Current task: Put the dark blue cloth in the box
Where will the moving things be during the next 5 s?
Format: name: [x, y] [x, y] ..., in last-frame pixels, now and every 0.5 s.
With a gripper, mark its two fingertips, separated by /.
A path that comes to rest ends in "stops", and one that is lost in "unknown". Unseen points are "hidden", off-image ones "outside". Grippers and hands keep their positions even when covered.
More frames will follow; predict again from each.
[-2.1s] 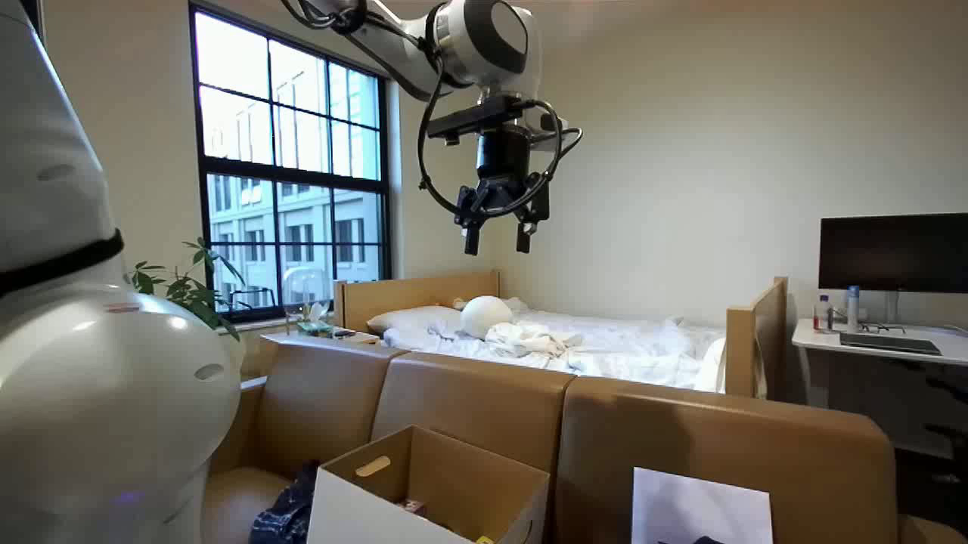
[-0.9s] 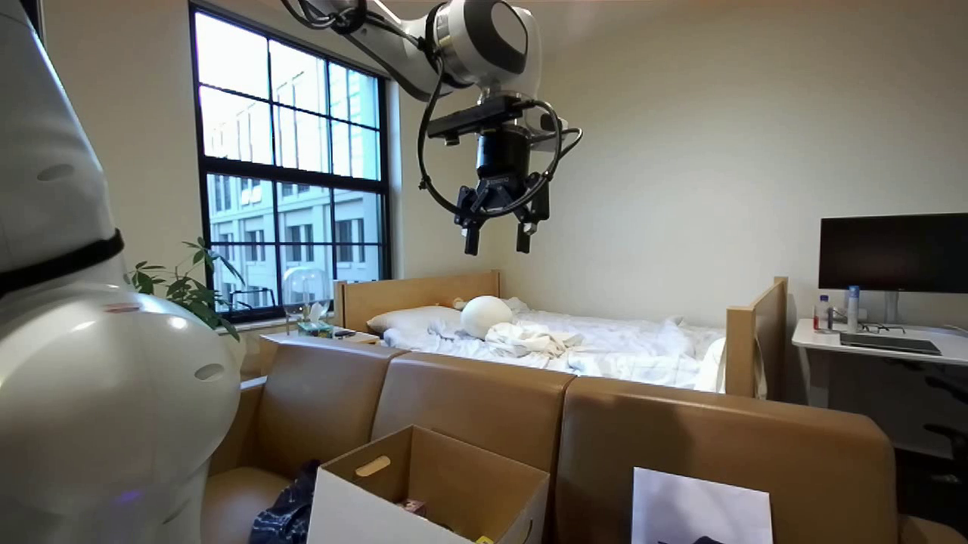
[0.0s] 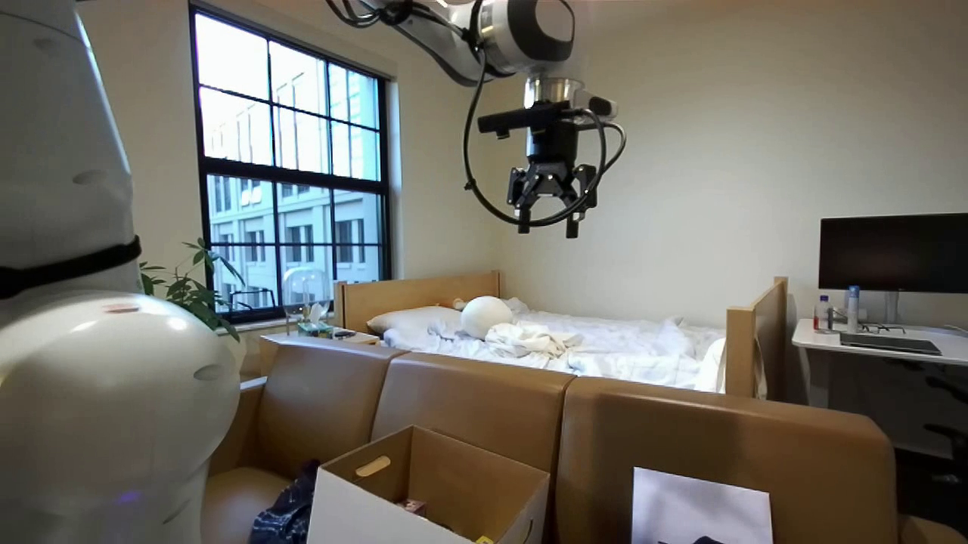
gripper: [569, 238]/[525, 235] [667, 258]/[623, 245] [679, 263]/[635, 250] [699, 326]/[657, 303] [741, 465]/[703, 425] [753, 486]/[714, 444] outside outside outside outside outside

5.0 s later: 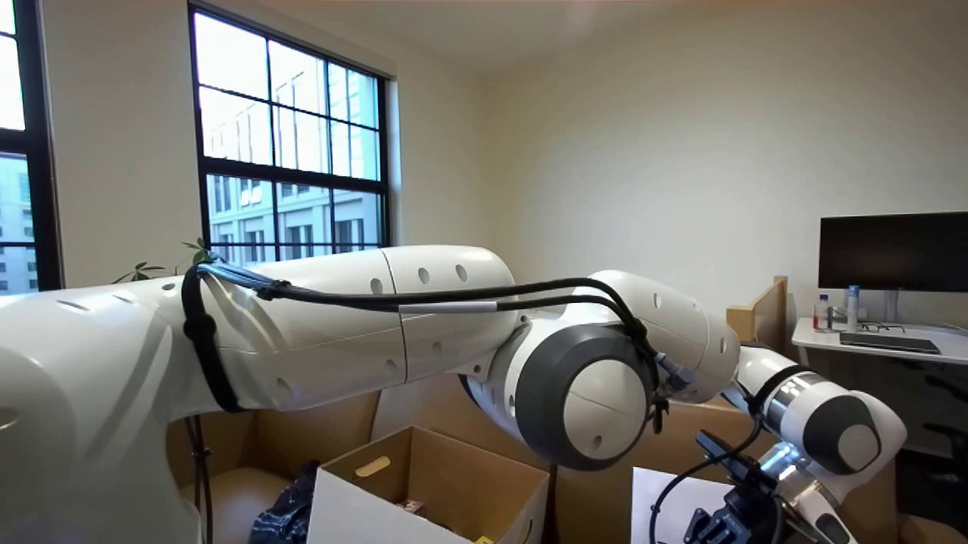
dark blue cloth: hidden [750, 514] [783, 494] [813, 471] [829, 437] [841, 398] [842, 360] [811, 327] [782, 324] [760, 297] [752, 257]
gripper: outside [751, 517]/[747, 513] [799, 440]/[795, 437] [822, 376]/[818, 373] [826, 365]/[822, 362] [835, 267]/[830, 265] [812, 204]/[807, 203] [792, 188]/[787, 187] [753, 197]/[749, 197] [732, 180]/[727, 180] [738, 145]/[734, 146]

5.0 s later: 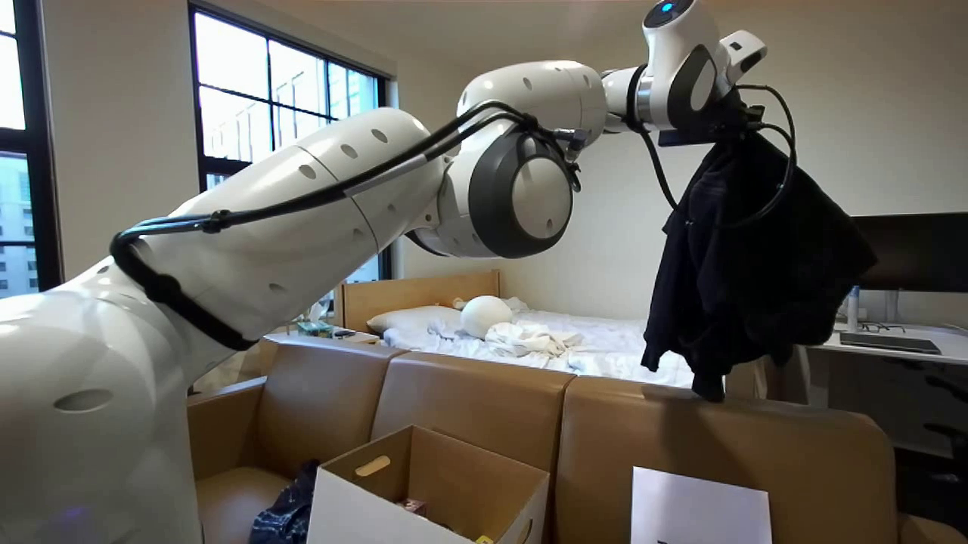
dark blue cloth: [752, 257] [793, 249] [858, 261] [880, 399] [883, 450] [867, 475] [839, 508] [847, 529] [847, 529] hidden hidden
gripper: [738, 145]/[734, 146] [784, 120]/[780, 119] [842, 111]/[837, 111] [907, 238]/[901, 238] [874, 345]/[868, 345] [852, 369]/[847, 369] [754, 473]/[750, 471] outside [785, 540]/[779, 536] outside outside

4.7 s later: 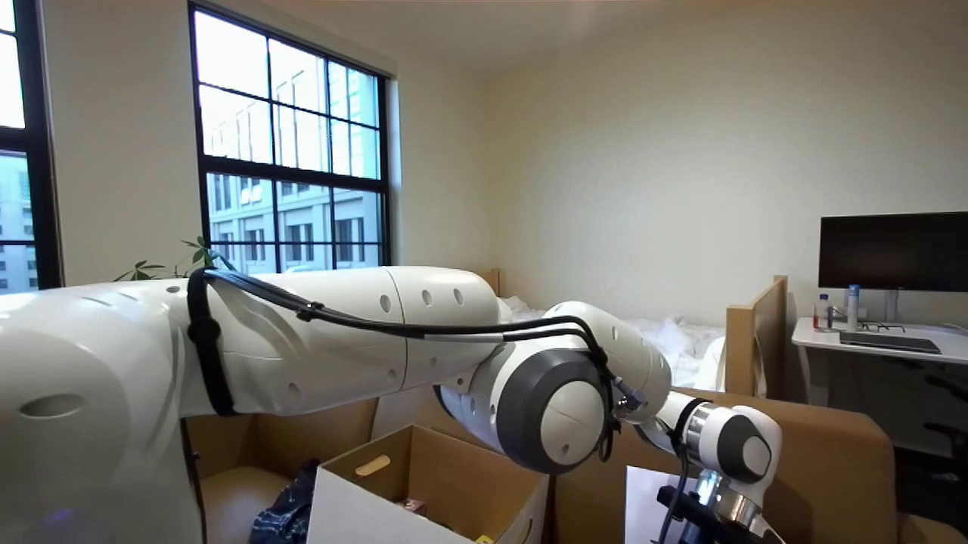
dark blue cloth: hidden hidden hidden hidden hidden [726, 538] [718, 519] [707, 489] [706, 481] [701, 465] [675, 445]
white paper sheet: [693, 511] [693, 511] [693, 511] [693, 511] [693, 511] [693, 511] [685, 510] [672, 509] [670, 509] [670, 509] hidden
gripper: outside outside outside outside outside outside [715, 484]/[712, 488] [689, 416]/[685, 419] [700, 406]/[695, 408] [680, 373]/[675, 375] [654, 315]/[649, 317]

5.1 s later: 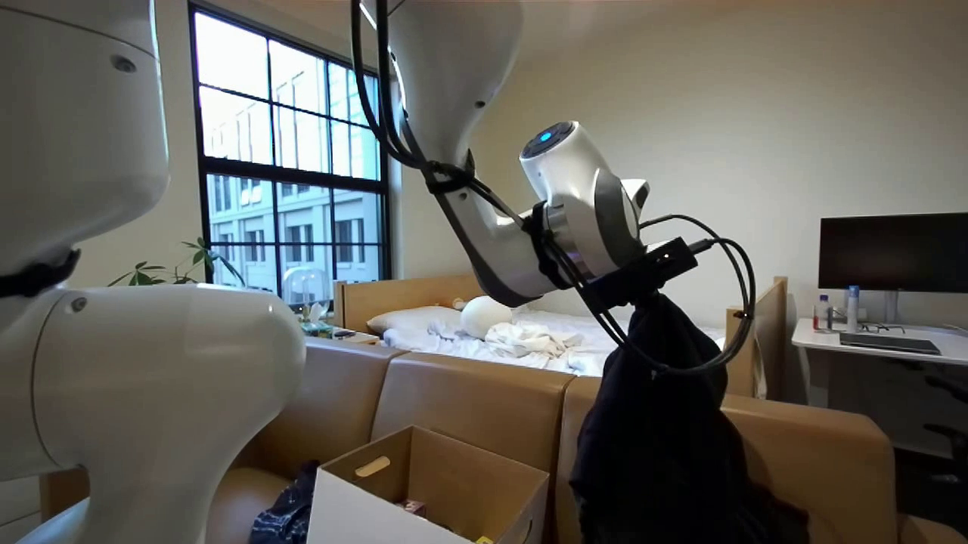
dark blue cloth: [672, 443] [658, 399] [605, 371] [531, 351] [458, 332] [478, 343] [466, 364] [457, 405] [472, 460] [479, 490] [479, 490]
gripper: [649, 306]/[645, 308] [634, 241]/[630, 243] [607, 187]/[604, 190] [519, 174]/[516, 177] [446, 189]/[443, 192] [473, 194]/[470, 197] [460, 223]/[457, 226] [461, 276]/[455, 280] [456, 264]/[433, 281] [466, 204]/[430, 229] [544, 206]/[500, 224]

